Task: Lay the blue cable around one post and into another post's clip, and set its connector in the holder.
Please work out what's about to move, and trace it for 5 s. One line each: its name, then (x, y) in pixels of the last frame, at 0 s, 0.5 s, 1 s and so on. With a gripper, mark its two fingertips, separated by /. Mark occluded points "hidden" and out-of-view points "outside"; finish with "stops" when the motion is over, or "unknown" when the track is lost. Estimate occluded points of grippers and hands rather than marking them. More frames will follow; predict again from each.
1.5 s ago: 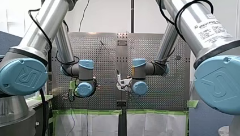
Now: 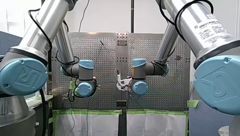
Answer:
blue cable: (88, 107) (88, 107) (88, 107) (89, 108) (91, 110) (93, 110) (94, 105) (93, 100) (93, 95) (92, 89) (84, 86)
left gripper: (98, 85)/(98, 86) (98, 85)/(98, 86) (98, 85)/(98, 86) (98, 86)/(98, 88) (98, 94)/(97, 95) (99, 94)/(99, 95) (100, 86)/(100, 88) (99, 73)/(99, 75) (98, 58)/(98, 60) (97, 43)/(97, 44) (92, 34)/(92, 35)
right gripper: (131, 83)/(131, 85) (131, 83)/(131, 85) (131, 83)/(131, 85) (130, 83)/(130, 85) (128, 86)/(128, 87) (126, 84)/(126, 86) (125, 74)/(125, 76) (124, 62)/(124, 64) (125, 51)/(125, 53) (126, 40)/(126, 42) (124, 38)/(124, 40)

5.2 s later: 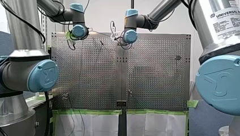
blue cable: (80, 84) (80, 83) (89, 83) (87, 85) (89, 88) (88, 90) (88, 91) (89, 92) (94, 83) (101, 76) (103, 73)
left gripper: (89, 31)/(89, 33) (89, 31)/(89, 32) (93, 32)/(93, 34) (93, 34)/(93, 36) (93, 40)/(93, 42) (94, 44)/(94, 46) (94, 46)/(94, 48) (95, 47)/(95, 49) stops
right gripper: (123, 38)/(123, 40) (122, 32)/(122, 33) (122, 25)/(122, 27) (122, 31)/(122, 33) (124, 34)/(124, 36) (127, 39)/(127, 41) (129, 46)/(129, 48) (130, 56)/(130, 57) (134, 74)/(134, 76) (145, 89)/(145, 91) (149, 100)/(149, 102)

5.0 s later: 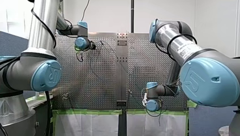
blue cable: (103, 73) (105, 75) (106, 77) (106, 78) (107, 80) stops
right gripper: (149, 100)/(149, 102) (154, 109)/(154, 111) outside outside outside outside (157, 125)/(157, 127) (157, 115)/(157, 117) (157, 105)/(157, 107) (156, 95)/(156, 97) (156, 95)/(156, 97)

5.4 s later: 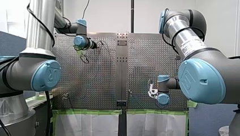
left gripper: (99, 47)/(99, 48) (99, 48)/(98, 50) (96, 45)/(95, 48) (90, 34)/(89, 36) (88, 29)/(86, 31) (86, 35)/(84, 36) (85, 39)/(83, 40) (84, 40)/(81, 40) (84, 37)/(82, 38) (85, 35)/(83, 35) (84, 34)/(83, 35)

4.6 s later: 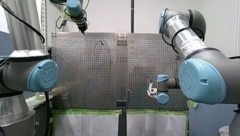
left gripper: (85, 34)/(83, 35) (84, 34)/(83, 35) (84, 34)/(82, 35) (84, 34)/(82, 35) (84, 34)/(82, 35) (84, 34)/(82, 35) (84, 34)/(82, 35) (84, 34)/(82, 35) (91, 42)/(89, 43) (100, 59)/(98, 60) (103, 77)/(101, 77)

